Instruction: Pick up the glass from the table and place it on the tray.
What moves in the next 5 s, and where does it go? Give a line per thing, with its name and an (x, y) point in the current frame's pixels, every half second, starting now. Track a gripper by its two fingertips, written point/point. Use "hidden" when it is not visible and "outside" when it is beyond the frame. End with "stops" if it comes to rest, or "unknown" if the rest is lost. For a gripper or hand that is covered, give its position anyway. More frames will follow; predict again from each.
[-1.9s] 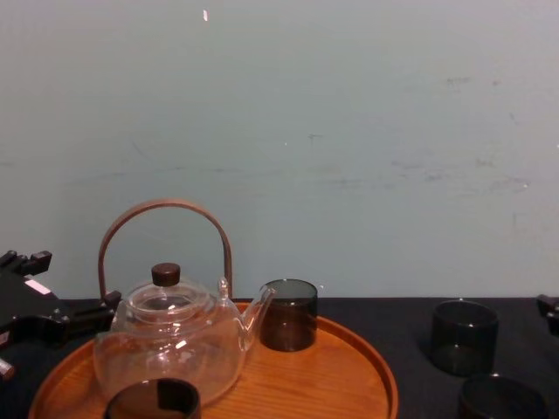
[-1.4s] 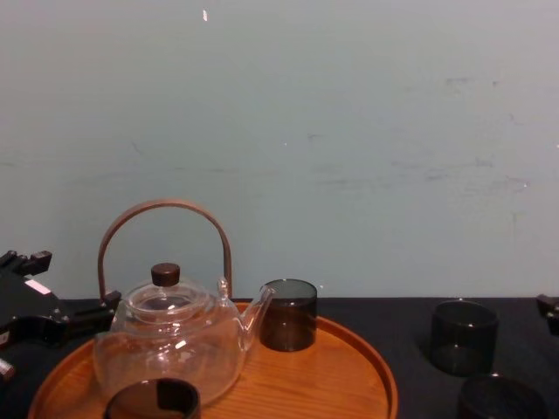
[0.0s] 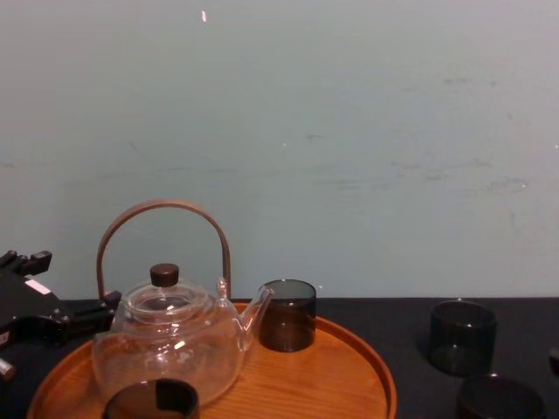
smoky glass cup: (500, 416) (500, 416) (500, 416) (500, 416) (500, 416) (500, 415) (500, 415) (500, 415) (499, 413) (453, 392) (396, 366)
right gripper: (552, 360)/(557, 321) (518, 402)/(557, 351) (495, 417)/(553, 364) (493, 417)/(550, 379) (485, 417)/(539, 392) (475, 417)/(525, 396) (469, 417)/(516, 390) (467, 417)/(514, 389) (466, 417)/(512, 389) (419, 400)/(467, 365) (362, 377)/(411, 334)

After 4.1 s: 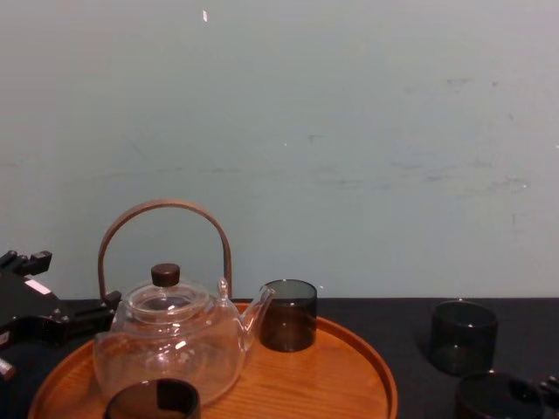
smoky glass cup: (499, 413) (442, 387) (385, 361) (334, 351) (296, 366) (283, 380) (273, 393) (262, 403) (256, 411) (259, 413) (261, 414)
right gripper: (466, 417)/(512, 389) (408, 396)/(456, 358) (350, 372)/(400, 328) (299, 363)/(351, 314) (260, 379)/(314, 327) (248, 395)/(302, 341) (236, 409)/(292, 354) (224, 417)/(281, 365) (217, 417)/(274, 374) (220, 417)/(278, 378) (222, 417)/(281, 382)

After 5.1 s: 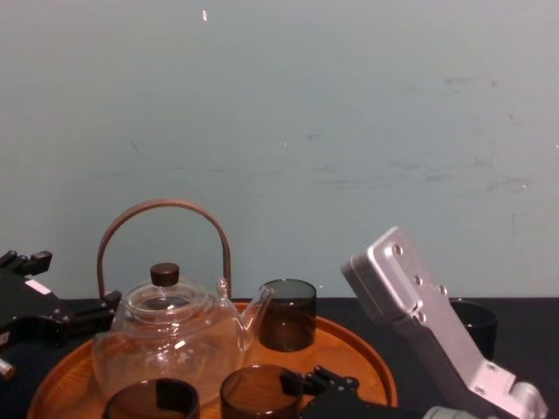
right gripper: (223, 417)/(282, 383) (233, 417)/(292, 384) (251, 417)/(309, 390) (306, 417)/(362, 408) (397, 417)/(450, 397) (463, 417)/(517, 386) (479, 396)/(536, 359) (482, 375)/(539, 337) (470, 364)/(527, 331) (455, 356)/(513, 326) (440, 351)/(495, 322)

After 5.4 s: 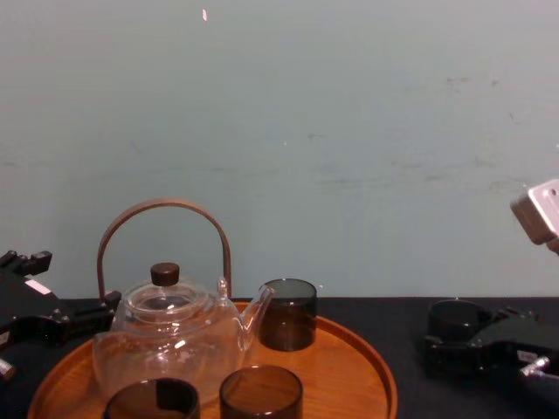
smoky glass cup: (459, 337) (457, 335) (458, 333) (460, 335) (464, 338) (468, 340) (458, 334) (428, 313) (395, 303) (359, 309) (333, 326)
right gripper: (427, 347)/(480, 319) (422, 343)/(473, 315) (423, 341)/(472, 314) (426, 343)/(474, 315) (429, 346)/(478, 316) (433, 349)/(482, 318) (423, 343)/(472, 310) (392, 322)/(442, 287) (360, 313)/(409, 275) (325, 319)/(373, 281) (300, 338)/(348, 298)

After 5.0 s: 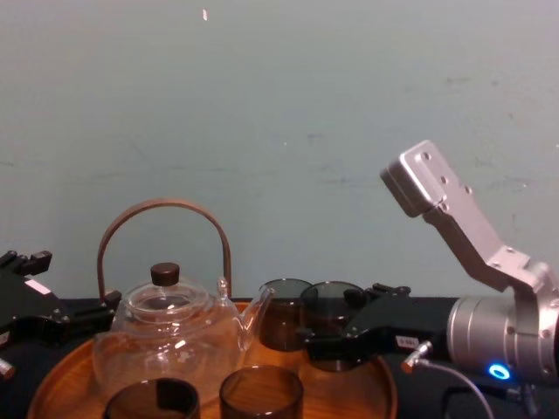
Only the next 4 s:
smoky glass cup: (333, 326) (328, 343) (325, 353) (326, 361) stops
right gripper: (300, 338)/(348, 298) (294, 355)/(341, 314) (291, 364)/(338, 323) (289, 367)/(339, 325) (306, 378)/(356, 334) (326, 392)/(376, 345) (347, 405)/(397, 357) (417, 371)/(470, 329) (487, 338)/(543, 300)

